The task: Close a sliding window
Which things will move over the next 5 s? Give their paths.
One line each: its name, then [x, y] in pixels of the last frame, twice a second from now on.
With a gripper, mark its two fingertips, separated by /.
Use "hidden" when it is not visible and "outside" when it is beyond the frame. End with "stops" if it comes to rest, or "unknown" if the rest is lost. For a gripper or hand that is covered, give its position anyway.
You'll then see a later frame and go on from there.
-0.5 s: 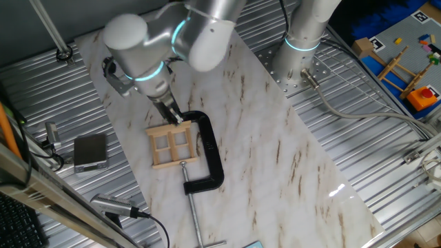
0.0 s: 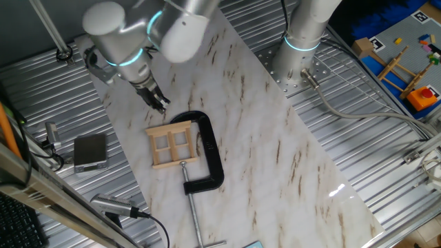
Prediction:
gripper: [161, 111]/[161, 111] [160, 110]/[160, 110] [160, 110]/[160, 110] [145, 105]/[145, 105] [135, 97]/[135, 97] stops

